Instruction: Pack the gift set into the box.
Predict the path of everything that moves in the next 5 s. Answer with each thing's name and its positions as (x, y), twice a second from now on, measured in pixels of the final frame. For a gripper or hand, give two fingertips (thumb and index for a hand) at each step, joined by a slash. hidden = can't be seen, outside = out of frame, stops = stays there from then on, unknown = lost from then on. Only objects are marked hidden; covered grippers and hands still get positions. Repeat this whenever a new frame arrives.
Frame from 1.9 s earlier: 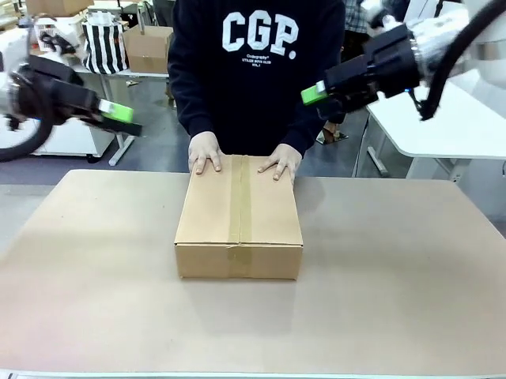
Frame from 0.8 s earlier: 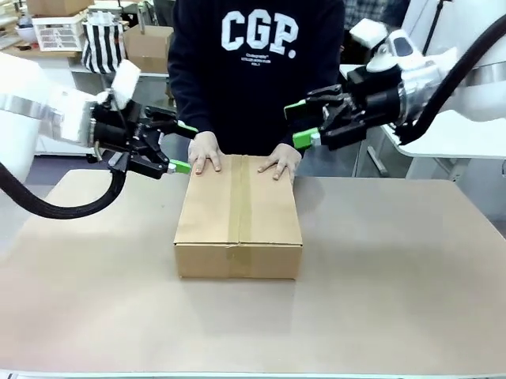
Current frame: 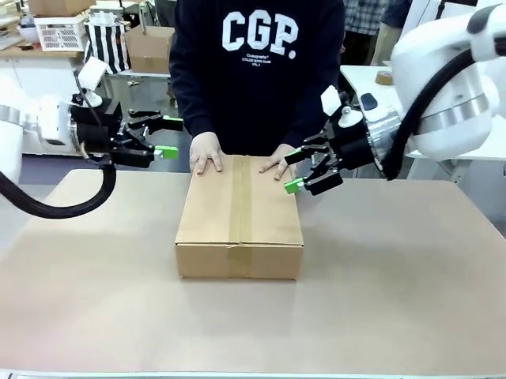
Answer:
brown packing tape roll: (385, 77) (385, 77) (385, 77) (385, 77) (385, 77) (385, 77) (385, 77) (385, 77) (383, 79) (366, 54) (270, 59)
hand on the left: (224, 156)/(220, 171) (223, 156)/(219, 170) (223, 156)/(218, 169) (223, 156)/(218, 171) (223, 156)/(218, 171) (227, 154)/(218, 164) outside outside (299, 163)/(294, 171) (301, 126)/(303, 135) (253, 54)/(260, 39)
hand on the right: (270, 158)/(260, 171) (270, 158)/(259, 171) (270, 157)/(259, 170) (270, 158)/(259, 171) (270, 158)/(259, 171) (274, 156)/(268, 166) (308, 133)/(315, 140) (372, 70)/(380, 65) (379, 80)/(391, 75) (355, 61)/(368, 49) (264, 54)/(255, 64)
robot's left gripper: (180, 158)/(184, 131) (197, 211)/(201, 183) (201, 210)/(204, 183) stops
robot's right gripper: (282, 165)/(283, 191) (266, 193)/(268, 219) (261, 194)/(262, 219) stops

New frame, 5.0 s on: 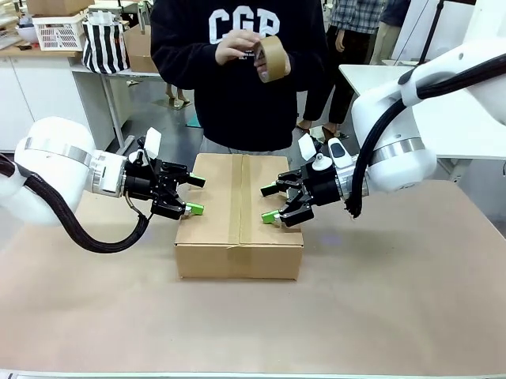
brown packing tape roll: (270, 59) (269, 64) (272, 70) (274, 73) (272, 73) (269, 72) (266, 72) (265, 82) (252, 99) (243, 119) (242, 143)
hand on the left: (253, 54)/(260, 39) (251, 54)/(260, 39) (254, 54)/(262, 45) (255, 54)/(263, 49) (253, 54)/(261, 49) (250, 56)/(258, 49) (248, 58)/(256, 51) (249, 60)/(256, 55) (246, 79)/(250, 85) (233, 134)/(238, 143) (239, 229)/(239, 239)
hand on the right: (264, 54)/(255, 64) (263, 57)/(254, 70) (272, 56)/(258, 76) (277, 55)/(260, 79) (276, 54)/(257, 79) (273, 53)/(254, 78) (271, 54)/(251, 78) (268, 60)/(250, 82) (253, 75)/(242, 93) (240, 96)/(251, 115) (241, 131)/(254, 146)

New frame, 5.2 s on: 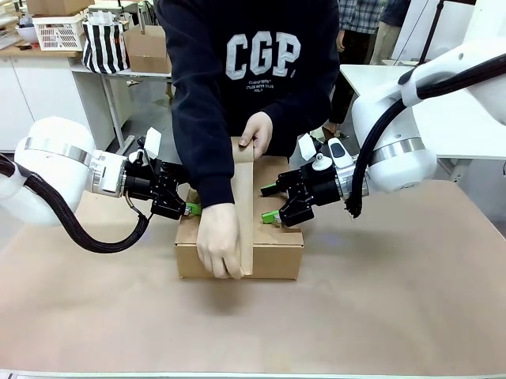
brown packing tape roll: (242, 153) (242, 156) (242, 157) (245, 150) (246, 134) (243, 132) (241, 138) (241, 147) (248, 156) (272, 148) hidden
hand on the left: (241, 267)/(240, 277) (243, 272)/(239, 285) (246, 272)/(240, 292) (247, 136)/(253, 158) (245, 114)/(249, 138) (243, 118)/(246, 140) (242, 129)/(245, 152) (243, 141)/(247, 160) (245, 152)/(253, 165) (243, 156)/(252, 170) (246, 137)/(244, 150)
hand on the right: (241, 144)/(255, 158) (241, 148)/(255, 162) (240, 150)/(255, 163) (244, 136)/(257, 152) (245, 119)/(257, 135) (243, 120)/(254, 133) (242, 130)/(252, 141) (242, 140)/(251, 149) (246, 146)/(256, 155) (268, 135)/(281, 146) outside

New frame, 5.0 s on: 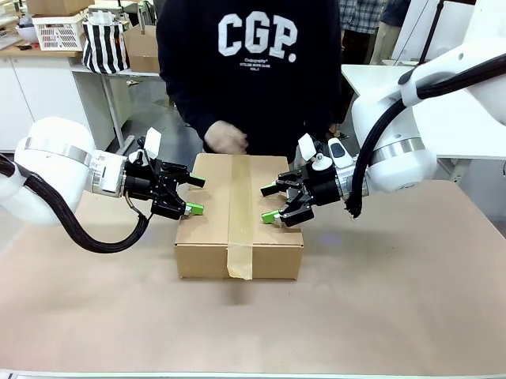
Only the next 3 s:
hand on the left: (246, 137)/(244, 150) outside outside outside outside outside (186, 169)/(180, 175)
robot's left gripper: (203, 211)/(205, 184) (203, 211)/(205, 184) (203, 211)/(205, 184) (203, 211)/(205, 184) (204, 193)/(205, 173) (156, 161)/(169, 163) (91, 132)/(111, 148)
robot's right gripper: (261, 194)/(262, 218) (261, 194)/(261, 218) (261, 194)/(261, 218) (261, 194)/(261, 218) (272, 174)/(268, 191) (324, 166)/(327, 166) (383, 176)/(398, 165)

